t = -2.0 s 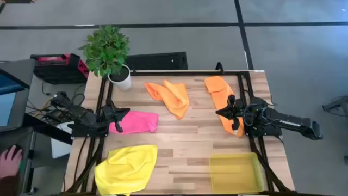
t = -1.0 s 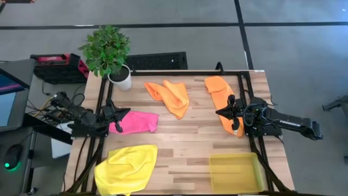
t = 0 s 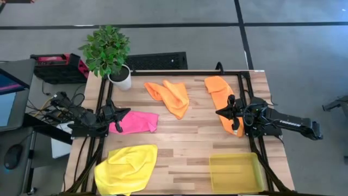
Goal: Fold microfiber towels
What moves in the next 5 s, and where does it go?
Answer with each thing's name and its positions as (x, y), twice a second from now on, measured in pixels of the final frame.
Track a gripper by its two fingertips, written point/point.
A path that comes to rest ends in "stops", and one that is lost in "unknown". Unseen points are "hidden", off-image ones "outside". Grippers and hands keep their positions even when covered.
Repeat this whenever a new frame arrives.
robot's left gripper: (131, 109)/(131, 109) (132, 111)/(132, 111) (126, 97)/(126, 97) (130, 94)/(130, 94) (138, 95)/(138, 95) (141, 97)/(141, 97) (150, 98)/(151, 98) (153, 94)/(156, 96) (152, 90)/(156, 91) stops
robot's right gripper: (216, 112)/(216, 111) (216, 112)/(216, 111) (216, 112)/(216, 111) (216, 112)/(216, 111) (216, 113)/(216, 112) (217, 103)/(217, 103) (212, 99)/(212, 99) stops

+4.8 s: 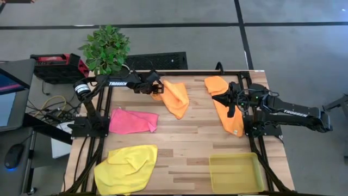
orange microfiber towel: (171, 97) (173, 97) (176, 98) (180, 100) (184, 103) (186, 106) stops
robot's left gripper: (152, 90)/(156, 91) (156, 89)/(160, 89) (163, 86)/(167, 87) (168, 89)/(171, 90) (173, 101)/(175, 103) (167, 117)/(168, 120) (171, 112)/(171, 115) (178, 106)/(179, 110) (178, 104)/(179, 109) (178, 109)/(179, 111) (171, 110)/(171, 110)
robot's right gripper: (212, 97)/(212, 97) (212, 97)/(212, 97) (212, 97)/(212, 97) (212, 97)/(212, 97) (212, 97)/(212, 97) (212, 98)/(212, 98) (212, 98)/(212, 98) (212, 99)/(212, 99) (212, 99)/(212, 99) (212, 99)/(212, 99) (213, 104)/(213, 104)

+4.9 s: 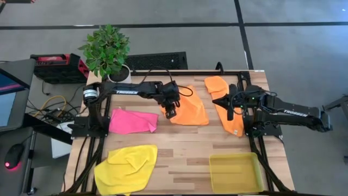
orange microfiber towel: (186, 107) (184, 108) (183, 108) (182, 108) (182, 108) (182, 109) (182, 108) (182, 106) (182, 101) (186, 90) (184, 85)
robot's left gripper: (174, 109)/(174, 109) (161, 118)/(161, 118) (163, 121)/(163, 121) (165, 121)/(165, 121) (165, 121)/(165, 121) (165, 122)/(165, 122) (165, 122)/(165, 122) (160, 109)/(160, 109) (155, 90)/(155, 90) (157, 71)/(157, 71) (157, 70)/(157, 70)
robot's right gripper: (212, 102)/(212, 102) (213, 112)/(213, 112) (211, 122)/(211, 122) (209, 129)/(208, 125) (203, 129)/(202, 126) (203, 130)/(202, 127) (203, 128)/(203, 127) (202, 113)/(202, 113) (206, 95)/(206, 95) (211, 74)/(211, 74) (210, 71)/(210, 71)

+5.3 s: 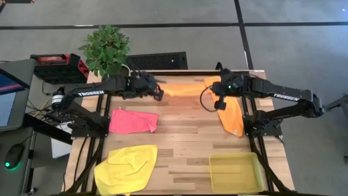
orange microfiber towel: (184, 90) (180, 106) (179, 107) stops
robot's left gripper: (155, 89)/(155, 89) (154, 114)/(154, 114) (149, 123)/(149, 123) (147, 112)/(147, 112) (146, 102)/(146, 102) (149, 102)/(150, 102) (150, 100)/(154, 101) (154, 115)/(156, 119) (148, 117)/(153, 119) (150, 118)/(154, 119) (150, 116)/(155, 117)
robot's right gripper: (211, 90)/(211, 90) (213, 112)/(213, 112) (208, 115)/(208, 115) (205, 107)/(205, 107) (203, 100)/(204, 100) (204, 100)/(205, 98) (203, 103)/(206, 96) (203, 104)/(204, 97) (201, 102)/(203, 95) stops

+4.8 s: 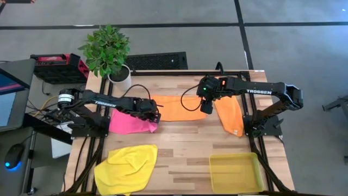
orange microfiber towel: (177, 108) (177, 108) (179, 108) (180, 108) (180, 108) (180, 108) (180, 108) (181, 108) (184, 107) (188, 108) (191, 108)
robot's left gripper: (150, 117)/(155, 118) (150, 116)/(155, 117) (155, 116)/(156, 116) (156, 114)/(157, 115) (155, 114)/(159, 115) (157, 115)/(161, 115) (155, 110)/(159, 110) (159, 111)/(159, 111) (169, 105)/(169, 105) (186, 106)/(186, 106) (195, 107)/(195, 107)
robot's right gripper: (201, 102)/(203, 95) (201, 102)/(203, 94) (201, 102)/(203, 94) (201, 102)/(203, 95) (201, 102)/(203, 95) (201, 102)/(203, 94) (201, 102)/(203, 94) (202, 102)/(204, 95) (207, 96)/(210, 88) (210, 95)/(212, 88) (212, 95)/(215, 87)

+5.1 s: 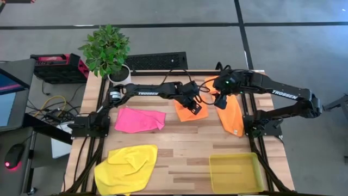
robot's left gripper: (195, 107)/(196, 107) (195, 106)/(197, 109) (180, 96)/(184, 100) (165, 86)/(170, 89) (161, 89)/(166, 92) stops
robot's right gripper: (213, 95)/(215, 87) (213, 94)/(215, 87) (210, 102)/(210, 94) (190, 107)/(189, 99) (181, 110)/(180, 103) (184, 105)/(183, 98) (187, 106)/(187, 102) (195, 102)/(195, 101) (197, 103)/(198, 101) (202, 103)/(204, 100) (204, 96)/(207, 94)

